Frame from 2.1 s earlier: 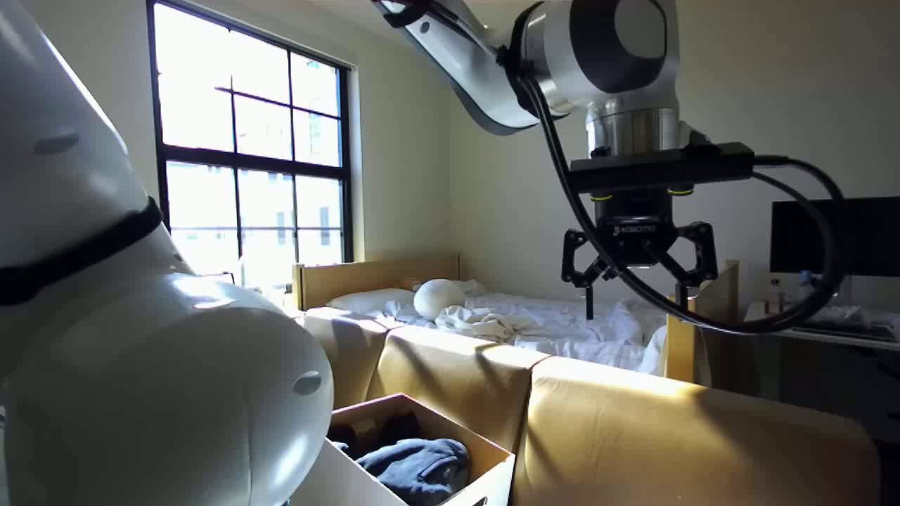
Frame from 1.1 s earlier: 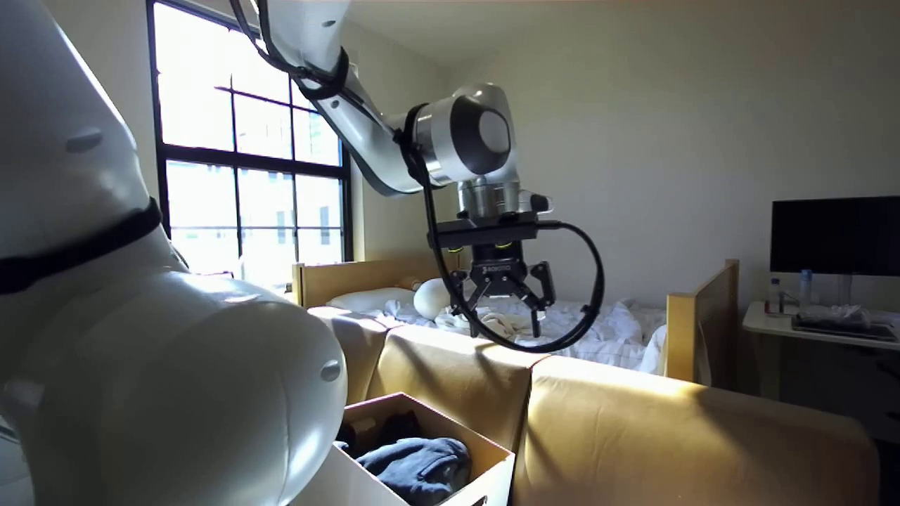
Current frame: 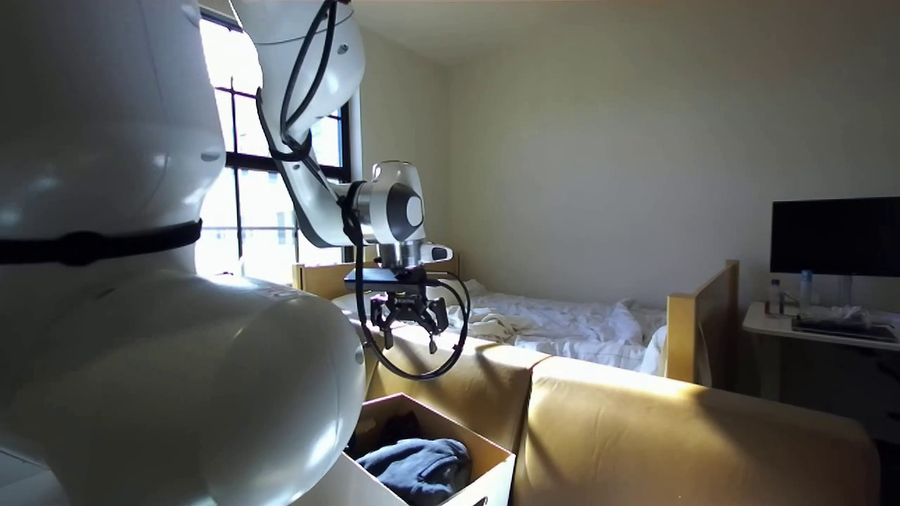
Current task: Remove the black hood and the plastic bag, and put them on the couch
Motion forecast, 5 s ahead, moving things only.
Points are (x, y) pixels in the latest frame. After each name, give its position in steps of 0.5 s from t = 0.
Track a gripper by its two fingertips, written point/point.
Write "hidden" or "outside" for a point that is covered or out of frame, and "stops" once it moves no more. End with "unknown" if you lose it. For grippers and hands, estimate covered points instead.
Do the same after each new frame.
black hoodie: (405, 464) (405, 464) (405, 464) (405, 464) (406, 465) (406, 467) (402, 467) (399, 459) (399, 437) (411, 406) (454, 356)
gripper: (432, 352)/(392, 348) (448, 393)/(412, 386) (440, 455)/(406, 444) (448, 473)/(416, 460) (435, 496)/(403, 484) (422, 501)/(405, 493) (399, 491)/(392, 488) (381, 468)/(378, 466) (375, 417)/(373, 416) (405, 342)/(403, 342) (453, 262)/(452, 263)

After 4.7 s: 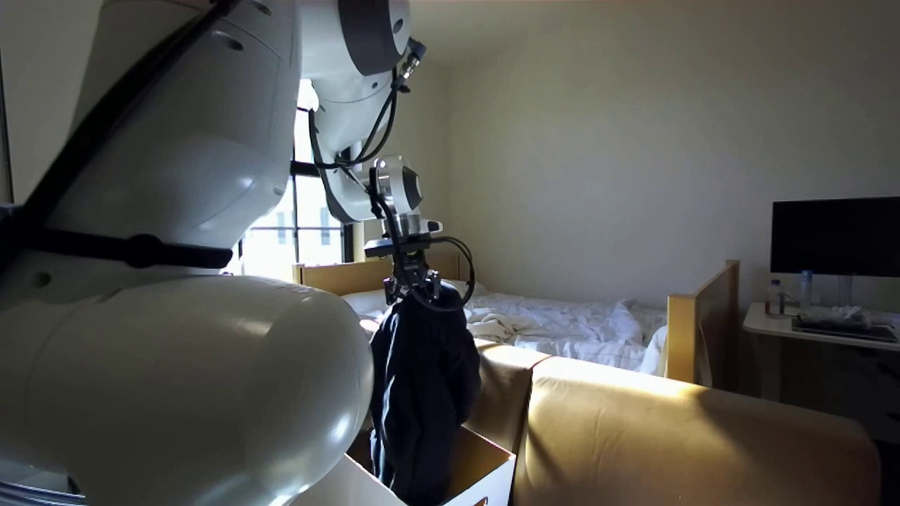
black hoodie: (422, 389) (470, 340) (539, 285) (625, 284) (605, 342) (544, 404) (571, 435) (644, 430) (599, 449) (564, 482) (543, 496)
gripper: (421, 315)/(419, 315) (471, 238)/(470, 239) (536, 159)/(533, 160) (625, 86)/(621, 89) (615, 204)/(612, 204) (550, 322)/(547, 322) (577, 382)/(575, 381) (645, 353)/(642, 352) (578, 397)/(576, 395) (588, 411)/(567, 397) (563, 365)/(526, 345)

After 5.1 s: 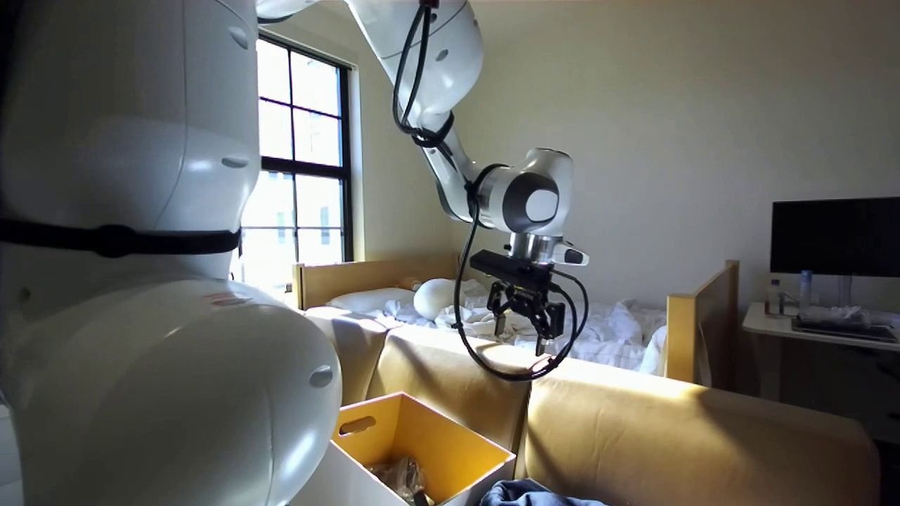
gripper: (539, 355)/(502, 336) (438, 356)/(401, 342) (394, 373)/(358, 364) (396, 377)/(361, 368) (401, 388)/(366, 379) (419, 394)/(386, 384) (439, 380)/(408, 373) (431, 379)/(399, 374) (451, 431)/(418, 422) (453, 482)/(421, 467) outside/(407, 504)

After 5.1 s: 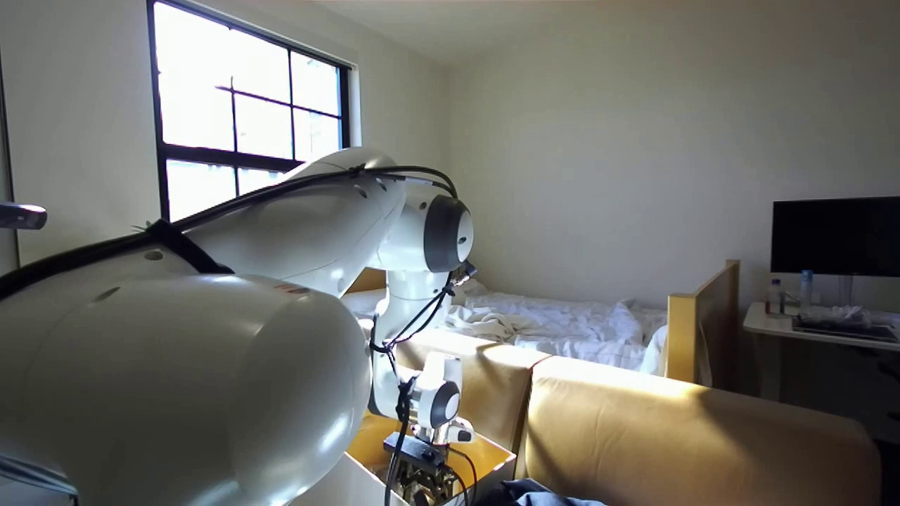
gripper: outside/(407, 505) outside outside outside/(445, 499) (460, 503)/(435, 480) (416, 499)/(388, 477) outside/(374, 491) (384, 494)/(355, 472) (377, 499)/(349, 477) outside/(344, 484) outside/(332, 494)

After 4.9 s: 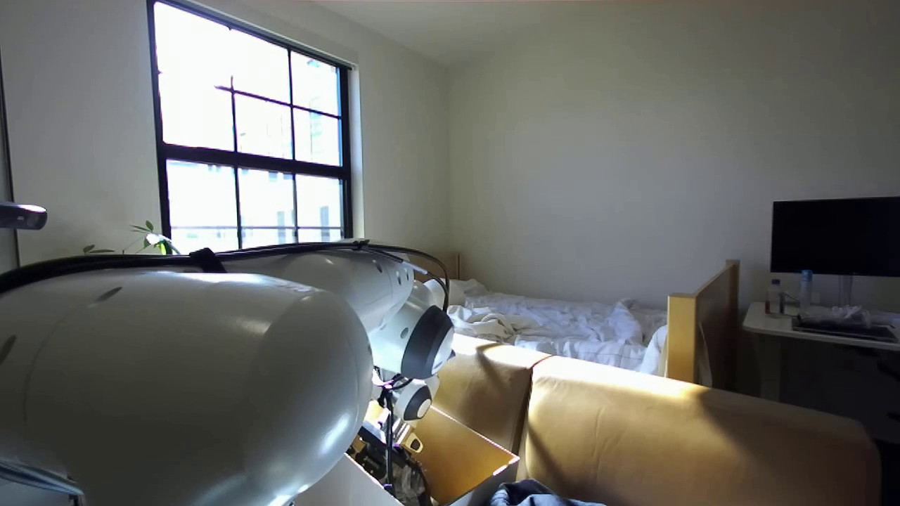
gripper: outside/(333, 493) outside outside outside/(335, 490) (379, 502)/(348, 487) (382, 501)/(350, 486) (381, 503)/(350, 488) (381, 502)/(350, 487) (385, 497)/(355, 483) (380, 499)/(364, 492) (372, 497)/(371, 496)

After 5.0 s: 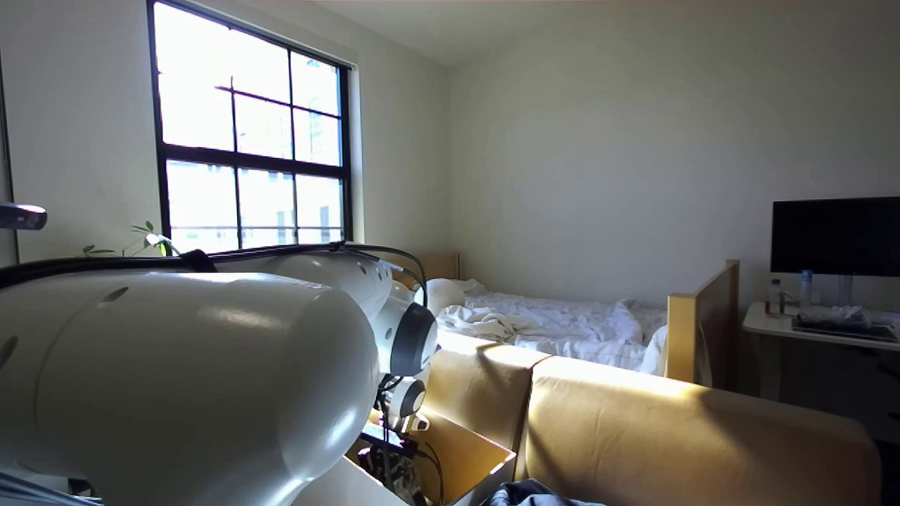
white and yellow box: (405, 469) (405, 469) (404, 469) (403, 470) (397, 470) (390, 471) stops
clear plastic bag: (395, 488) (394, 486) (393, 485) (392, 483) (385, 483) (377, 482) stops
gripper: (372, 497)/(371, 496) (372, 497)/(369, 496) (365, 478)/(362, 477) (362, 463)/(359, 463) (353, 466)/(348, 465) (350, 479)/(328, 474) (334, 494)/(301, 479) (326, 487)/(294, 469) (329, 471)/(299, 453) (353, 466)/(322, 456) (361, 482)/(328, 474)

